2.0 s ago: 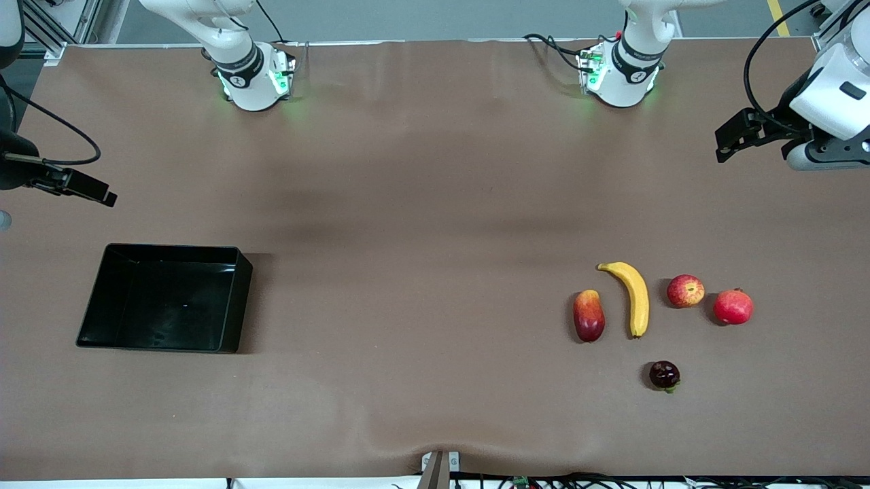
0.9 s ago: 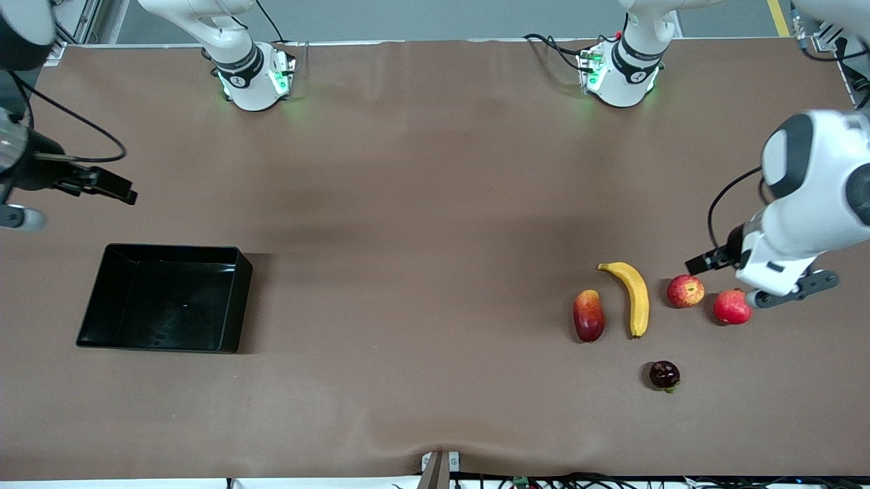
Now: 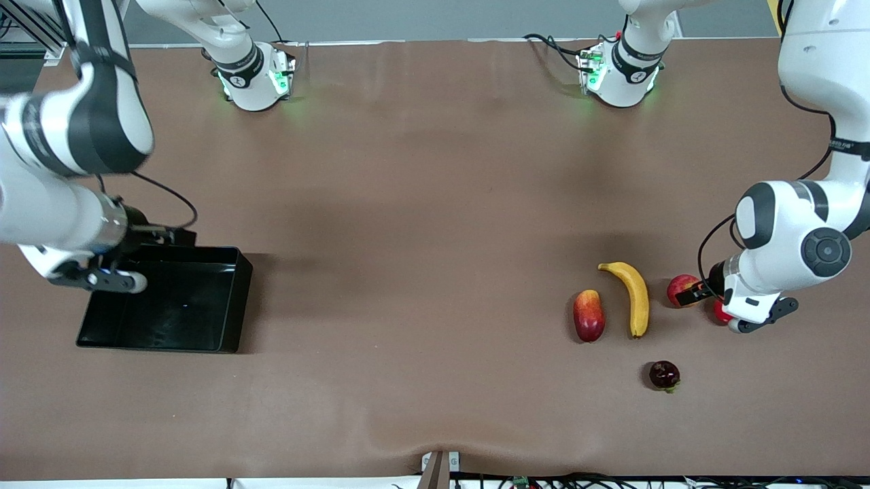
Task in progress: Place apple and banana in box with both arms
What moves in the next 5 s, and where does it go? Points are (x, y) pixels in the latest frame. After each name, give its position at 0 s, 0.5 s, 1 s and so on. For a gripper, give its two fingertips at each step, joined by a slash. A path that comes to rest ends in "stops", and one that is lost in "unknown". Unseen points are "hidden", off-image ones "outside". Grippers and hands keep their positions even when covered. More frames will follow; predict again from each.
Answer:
black box: (166, 297) (166, 297) (166, 297) (166, 297) (166, 297) (166, 297) (166, 297) (166, 297) (180, 300) (194, 301) (240, 302)
red-yellow apple: (685, 291) (685, 291) (685, 291) (693, 292) (714, 286) (709, 274) (691, 272) (666, 270) (648, 269) (631, 268) (632, 269)
robot's left gripper: (681, 298)/(714, 281) (673, 297)/(706, 282) (670, 296)/(696, 284) (679, 298)/(706, 288) (703, 287)/(734, 277) (694, 275)/(729, 266) (675, 273)/(710, 262) (649, 271)/(683, 259) (619, 267)/(652, 255) stops
robot's right gripper: (143, 236)/(190, 240) (170, 267)/(212, 275) (167, 270)/(208, 282) (186, 277)/(221, 297) (155, 287)/(196, 295) (94, 301)/(134, 305) (75, 297)/(113, 300) (80, 302)/(115, 302) (103, 307)/(111, 307) (131, 311)/(133, 311) (172, 322)/(173, 321)

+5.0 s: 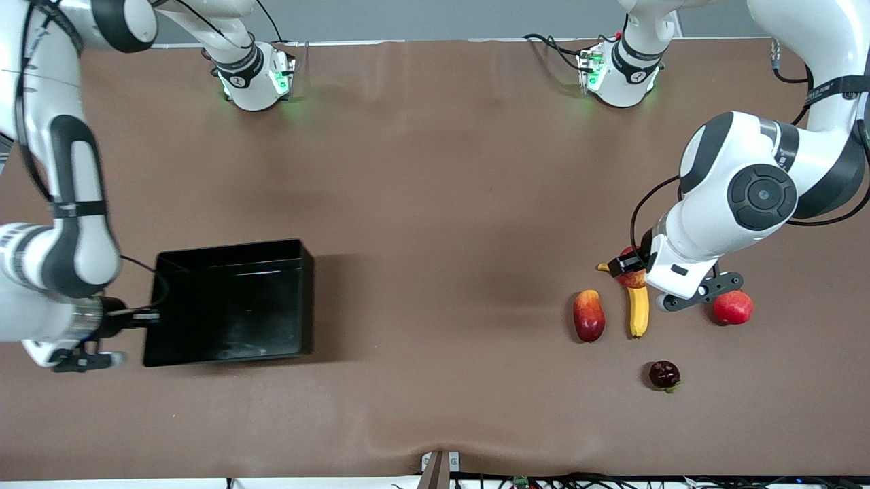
black box: (230, 303) (363, 286) (436, 264) (467, 265) stops
red-yellow apple: (632, 269) (632, 269) (618, 266) (596, 259) (551, 252) (515, 254) hidden hidden (499, 262) stops
robot's left gripper: (618, 271)/(651, 259) (618, 273)/(650, 259) (603, 269)/(634, 253) (580, 262)/(610, 247) (534, 252)/(563, 239) (495, 262)/(521, 248) (486, 267)/(510, 254) (483, 272)/(515, 257) (529, 287)/(564, 266) (656, 290)/(694, 275) (636, 296)/(669, 283)
robot's right gripper: (165, 321)/(166, 321) (295, 301)/(297, 301) (364, 280)/(365, 280) (398, 278)/(399, 278) (393, 283)/(408, 284) (381, 289)/(419, 291) (341, 317)/(380, 322) (261, 344)/(300, 344) (217, 332)/(256, 328) (216, 289)/(256, 283) (168, 257)/(211, 251)

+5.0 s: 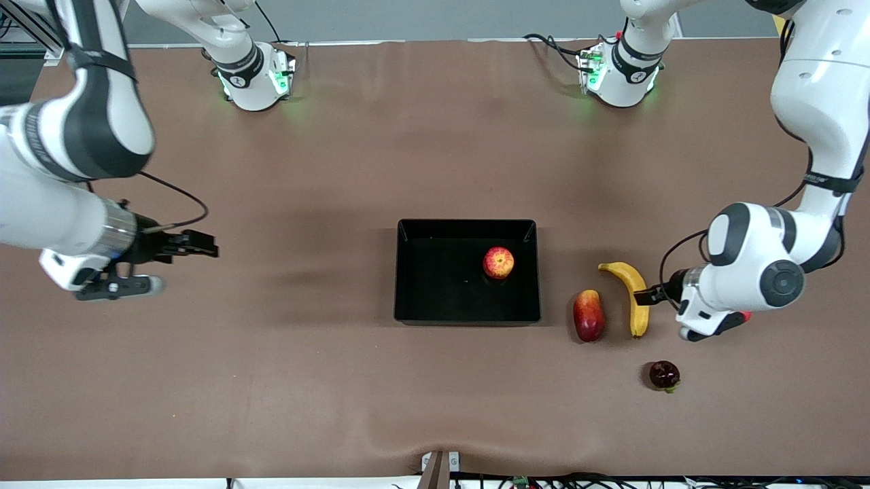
yellow banana: (632, 295) (613, 287) (595, 280) (555, 272) (487, 274) (455, 269) stops
robot's left gripper: (639, 296)/(671, 283) (631, 293)/(652, 287) (638, 283)/(654, 279) (548, 267)/(564, 261) (480, 269)/(495, 262) (451, 263)/(464, 258) (448, 267)/(462, 261) (448, 287)/(483, 272) (589, 297)/(631, 274) (668, 248)/(720, 232) (713, 194)/(768, 184)
robot's right gripper: (174, 258)/(216, 252) (127, 241)/(172, 238) (70, 215)/(121, 212) (42, 184)/(97, 184) (39, 157)/(93, 162) (38, 160)/(93, 165) (45, 165)/(100, 169) (42, 160)/(97, 163) (44, 160)/(100, 162) (50, 160)/(105, 161) (31, 157)/(85, 161)

